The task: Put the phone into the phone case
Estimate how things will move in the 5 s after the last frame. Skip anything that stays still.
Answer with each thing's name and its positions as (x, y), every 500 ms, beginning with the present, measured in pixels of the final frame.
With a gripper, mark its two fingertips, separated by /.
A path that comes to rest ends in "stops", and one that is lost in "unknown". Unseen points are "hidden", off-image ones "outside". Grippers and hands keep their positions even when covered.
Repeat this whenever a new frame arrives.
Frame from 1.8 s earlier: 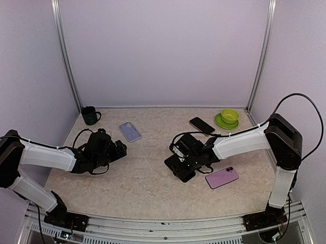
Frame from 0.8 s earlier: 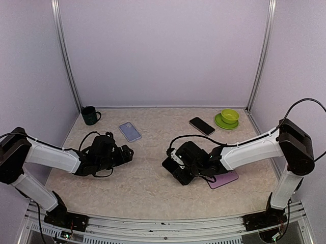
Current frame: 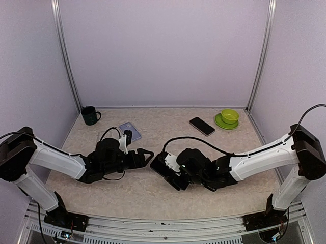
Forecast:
black phone: (167, 168) (167, 167) (167, 166) (167, 166) (167, 165) (166, 164) (163, 162) (160, 158) (158, 151) (156, 145) (156, 145)
robot's left gripper: (141, 156)/(153, 154) (150, 158)/(159, 157) (156, 160)/(160, 160) (158, 160)/(160, 160) (159, 159)/(160, 159) (156, 158)/(157, 158) (152, 156)/(153, 156) (148, 152)/(149, 152) (141, 143)/(142, 144) (140, 140)/(139, 140) (140, 140)/(140, 140)
robot's right gripper: (166, 179)/(175, 165) (165, 178)/(175, 164) (165, 177)/(175, 163) (166, 177)/(175, 162) (166, 176)/(176, 161) (164, 176)/(177, 157) (168, 164)/(186, 146) (174, 154)/(192, 140) (171, 153)/(184, 142) (171, 147)/(178, 144) (165, 155)/(169, 155)

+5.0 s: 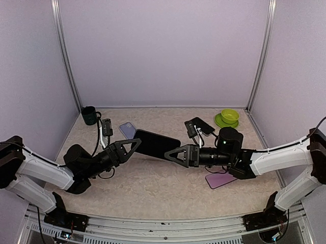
black phone: (156, 145) (159, 148) (160, 150) (160, 149) (161, 149) (164, 148) (168, 148) (170, 149) (172, 148) stops
robot's left gripper: (140, 140)/(140, 140) (143, 143)/(143, 143) (145, 145)/(145, 145) (144, 144)/(144, 144) (142, 144)/(141, 143) (126, 138)/(129, 135) (114, 141)/(121, 136) (117, 137)/(124, 133) (126, 135)/(132, 132) (122, 141)/(129, 139) (121, 141)/(127, 139)
robot's right gripper: (165, 155)/(169, 155) (164, 154)/(165, 155) (163, 156)/(164, 157) (164, 155)/(164, 155) (164, 155)/(164, 155) (168, 151)/(168, 151) (170, 153)/(171, 153) (172, 154)/(172, 154) (175, 152)/(176, 152) stops

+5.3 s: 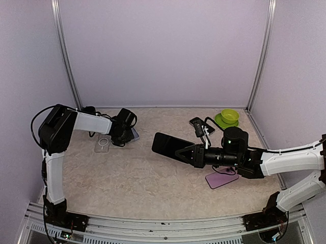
black phone: (174, 148) (174, 148) (175, 147) (178, 144) (182, 143) (186, 141) (191, 139) (194, 137) (202, 132) (200, 134) (200, 135)
lavender phone case: (129, 131) (131, 133) (140, 144) (147, 153) (151, 156) (155, 160) (157, 162) (161, 161) (165, 159) stops
robot's left gripper: (124, 139)/(126, 139) (125, 139)/(126, 139) (133, 152)/(133, 152) (140, 161)/(141, 161) (144, 166)/(144, 166) (148, 167)/(149, 166) (151, 169)/(154, 168) (155, 170)/(160, 168) (162, 169)/(168, 167) (146, 143)/(154, 142) (155, 137)/(161, 138)
robot's right gripper: (176, 153)/(177, 153) (176, 153)/(177, 153) (177, 152)/(177, 152) (179, 149)/(180, 149) (184, 147)/(185, 146) (187, 147)/(187, 147) (192, 144)/(192, 144) (194, 142)/(195, 142) (205, 136)/(205, 135) (202, 139)/(203, 139) (202, 139)/(203, 139)

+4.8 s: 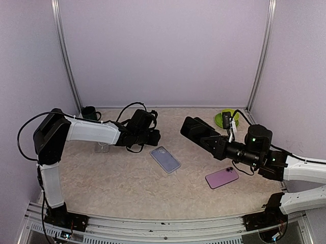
black phone: (200, 135) (200, 135) (199, 137) (198, 138) (199, 137) (199, 138) (197, 141) (191, 149) (182, 159) (177, 162) (172, 164)
lavender phone case: (165, 159) (165, 159) (165, 159) (165, 159) (166, 159) (167, 158) (164, 157) (161, 162) (163, 168) stops
robot's left gripper: (153, 136)/(159, 138) (155, 144)/(161, 146) (153, 145)/(158, 147) (154, 146)/(158, 148) (155, 147)/(158, 148) (155, 149)/(156, 149) (147, 152)/(148, 152) (146, 161)/(147, 161) (146, 167)/(148, 167) (144, 161)/(150, 161) (137, 166)/(144, 165)
robot's right gripper: (202, 139)/(203, 139) (202, 139)/(203, 139) (201, 141)/(202, 141) (200, 142)/(200, 142) (200, 142)/(201, 142) (200, 142)/(201, 142) (198, 145)/(199, 145) (192, 152)/(192, 152) (182, 162)/(182, 162) (175, 162)/(175, 162) (172, 166)/(173, 166)

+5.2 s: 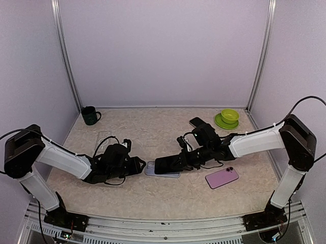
black phone: (171, 165) (169, 165) (168, 165) (167, 165) (165, 165) (164, 165) (164, 165) stops
robot's left gripper: (139, 165)/(145, 163) (142, 166)/(148, 164) (143, 168)/(148, 166) (144, 169)/(150, 167) (145, 170)/(151, 168) (146, 169)/(151, 168) (146, 169)/(152, 167) (145, 166)/(151, 163) (140, 164)/(147, 161) (142, 168)/(149, 165) (147, 166)/(152, 163)

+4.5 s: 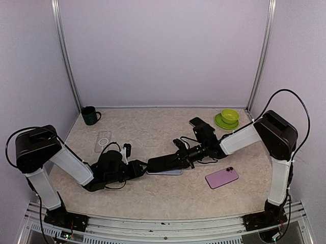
robot's left gripper: (142, 168)/(149, 165) (147, 166)/(152, 163) (150, 166)/(155, 164) (153, 166)/(156, 164) (154, 165)/(156, 163) (155, 165)/(156, 163) (158, 164)/(158, 164) (158, 165)/(158, 164) (156, 165)/(157, 165) (155, 167)/(155, 167) (154, 167)/(154, 167)
robot's right gripper: (167, 165)/(167, 166) (169, 164)/(169, 165) (168, 165)/(168, 165) (166, 166)/(167, 166) (167, 165)/(167, 165) (167, 166)/(167, 166) (167, 166)/(167, 167) (168, 166)/(169, 167) (170, 165)/(171, 166) (173, 163)/(174, 164) (178, 159)/(179, 160)

